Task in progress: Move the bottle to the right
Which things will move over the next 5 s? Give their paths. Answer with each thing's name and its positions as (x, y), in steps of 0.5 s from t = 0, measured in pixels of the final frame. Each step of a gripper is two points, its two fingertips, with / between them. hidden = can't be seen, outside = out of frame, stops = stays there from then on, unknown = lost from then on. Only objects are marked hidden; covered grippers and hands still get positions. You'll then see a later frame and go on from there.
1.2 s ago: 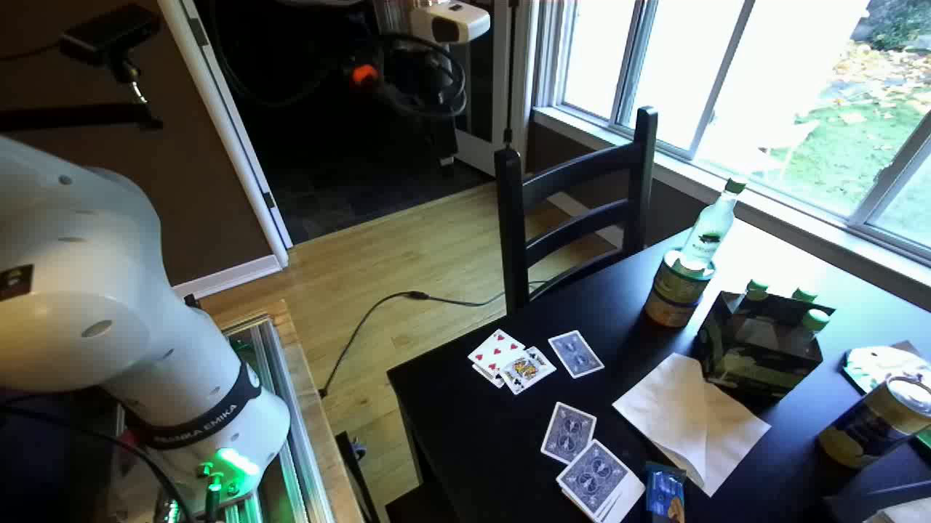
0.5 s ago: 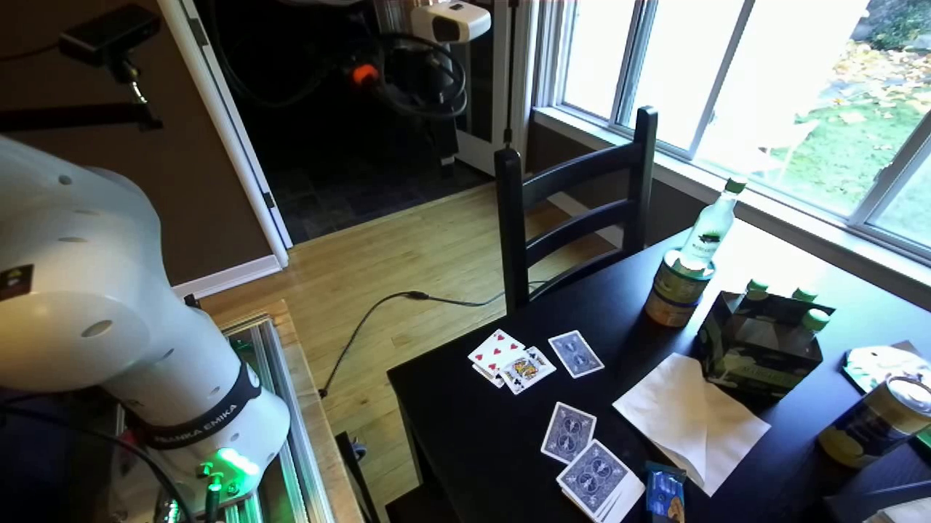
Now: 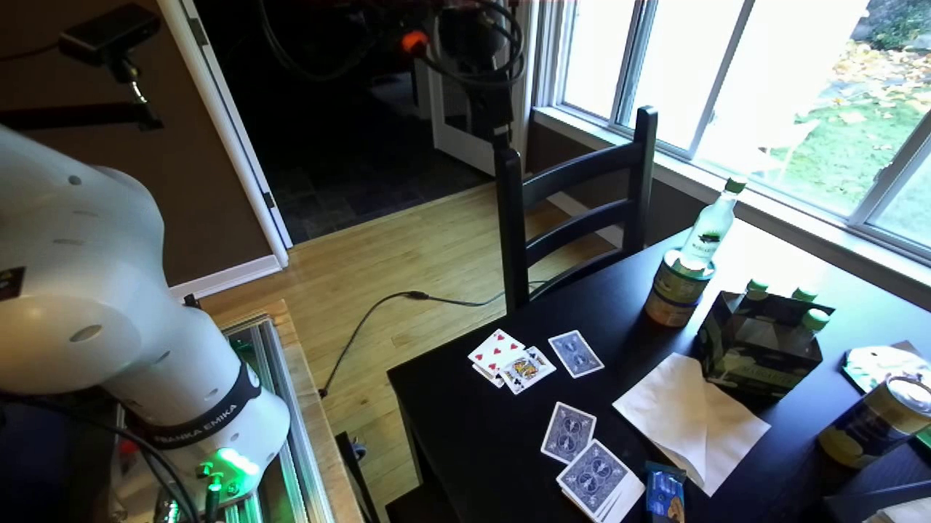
gripper: (502, 148)/(484, 124) (581, 127)/(556, 105) (665, 130)/(624, 108) (715, 159)/(655, 131) (732, 154)/(674, 123) (737, 172)/(679, 142) (753, 190)/(696, 161) (759, 199)/(708, 172) (743, 197)/(717, 183) (751, 191)/(718, 176) (744, 186)/(727, 178)

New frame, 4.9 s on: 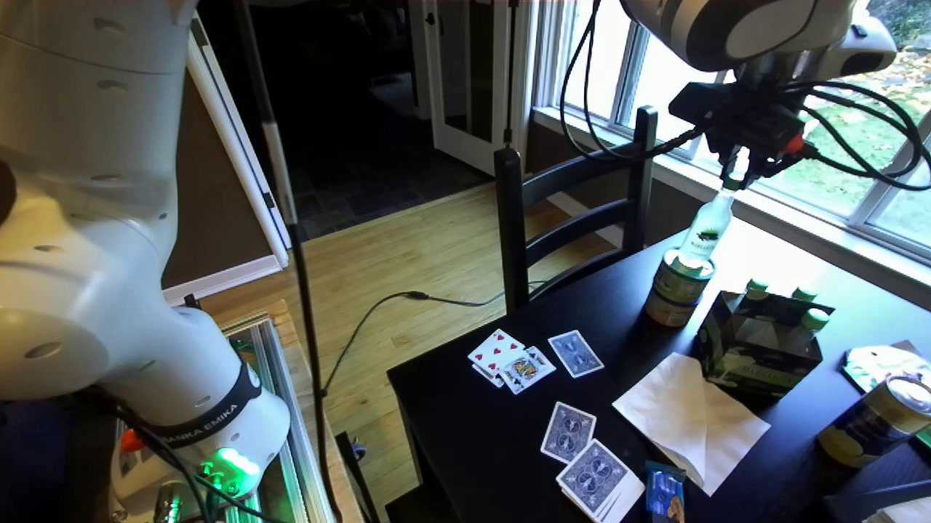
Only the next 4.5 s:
clear glass bottle with green cap: (707, 230) (751, 207) (790, 193) (787, 237) (785, 280) (780, 301) (777, 300) (778, 308) (771, 324) (759, 339)
gripper: (744, 187)/(727, 179) (761, 145)/(743, 137) (856, 127)/(833, 119) (869, 179)/(847, 167) (844, 239)/(825, 225) (837, 262)/(821, 247) (836, 256)/(820, 242) (832, 271)/(817, 256) (812, 295)/(798, 280) (790, 320)/(776, 305)

